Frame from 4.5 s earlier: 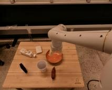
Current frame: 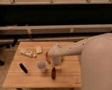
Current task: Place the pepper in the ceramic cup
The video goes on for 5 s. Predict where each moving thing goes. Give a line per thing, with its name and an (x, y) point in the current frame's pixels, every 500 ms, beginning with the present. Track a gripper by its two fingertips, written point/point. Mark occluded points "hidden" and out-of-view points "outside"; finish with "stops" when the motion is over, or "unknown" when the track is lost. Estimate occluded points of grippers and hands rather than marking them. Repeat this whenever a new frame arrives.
dark red pepper: (54, 73) (54, 73) (54, 73) (54, 73) (58, 75) (59, 75) stops
robot's right gripper: (51, 66)/(61, 64) (52, 67)/(61, 65) (51, 67)/(61, 66) (53, 68)/(60, 66) (56, 67)/(58, 67) (56, 64)/(58, 64) (55, 63)/(56, 62) (52, 61)/(55, 60) (52, 64)/(62, 63) (54, 68)/(65, 67) (54, 70)/(65, 69)

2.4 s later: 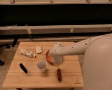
dark red pepper: (59, 75) (59, 75) (59, 75) (59, 75) (59, 75) (59, 75) (59, 75) (60, 75) (62, 75) (62, 74) (62, 73)
robot's right gripper: (56, 65)/(58, 65) (55, 63)/(57, 63) (53, 61)/(55, 61) (51, 63)/(61, 61) (54, 68)/(66, 67) (54, 70)/(66, 68) (54, 72)/(66, 70) (58, 72)/(63, 72) (59, 72)/(61, 72) (59, 70)/(62, 70) (59, 69)/(62, 68)

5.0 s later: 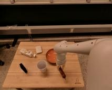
dark red pepper: (62, 73) (59, 68) (56, 65) (53, 65) (51, 64) (49, 63) (47, 63) (46, 62) (45, 60) (44, 59) (46, 57)
robot's right gripper: (59, 69)/(62, 68) (56, 65)/(59, 64) (51, 62)/(53, 61) (49, 62)/(51, 61) (47, 62)/(50, 61) (46, 62)/(48, 61) (44, 61)/(47, 60) (42, 59)/(45, 58) (40, 58)/(43, 57) (41, 58)/(43, 56) (41, 57)/(47, 54)

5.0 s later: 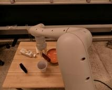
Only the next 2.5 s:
dark red pepper: (46, 57) (47, 56) (46, 57) (46, 59) (45, 60) (45, 62)
robot's right gripper: (41, 57)/(47, 54) (43, 54)/(45, 53) (38, 56)/(40, 55) (35, 58)/(37, 57) (39, 59)/(41, 57) (41, 60)/(43, 58)

